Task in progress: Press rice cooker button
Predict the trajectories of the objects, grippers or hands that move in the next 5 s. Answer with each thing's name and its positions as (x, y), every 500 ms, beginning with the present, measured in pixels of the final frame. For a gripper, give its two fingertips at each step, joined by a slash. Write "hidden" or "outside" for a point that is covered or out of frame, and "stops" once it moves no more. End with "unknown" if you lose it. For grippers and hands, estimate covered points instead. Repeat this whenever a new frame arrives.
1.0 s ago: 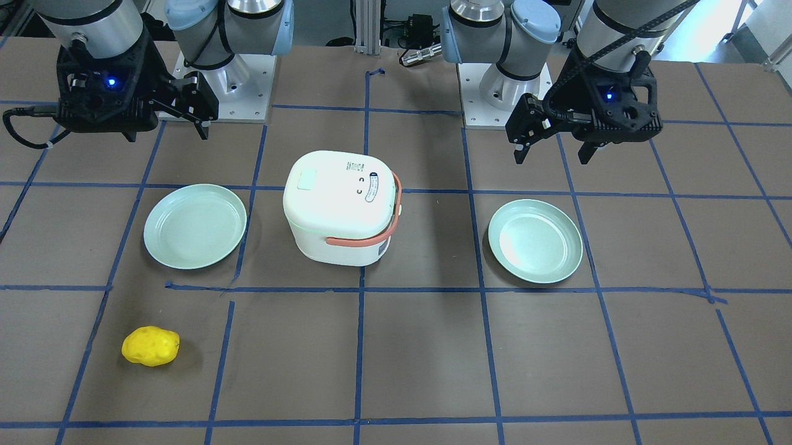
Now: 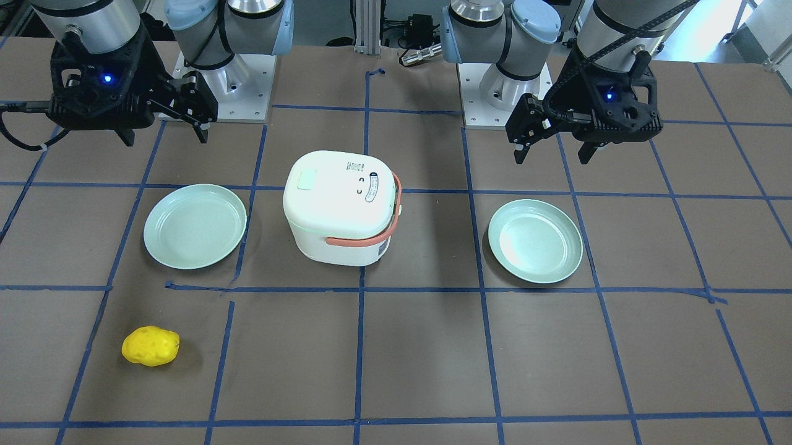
robot's right gripper: (202, 139)/(134, 141) (200, 144)/(132, 144) (200, 146)/(131, 146) (209, 150)/(148, 150) (231, 155)/(214, 154) (266, 156)/(266, 156) (287, 164)/(287, 164) (298, 172)/(298, 172) (301, 173)/(301, 173) stops

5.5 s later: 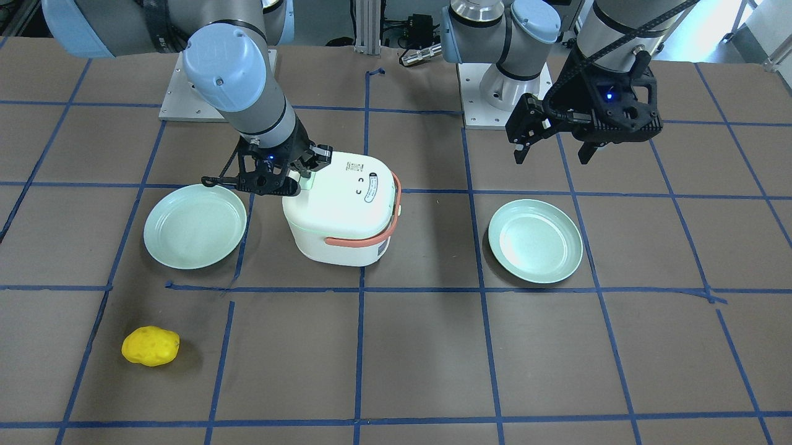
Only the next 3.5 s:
robot's right gripper: (305, 173)/(305, 173) (308, 177)/(295, 174) (302, 179)/(249, 168) (255, 175)/(194, 163) (193, 161)/(126, 154) (180, 151)/(112, 144) stops

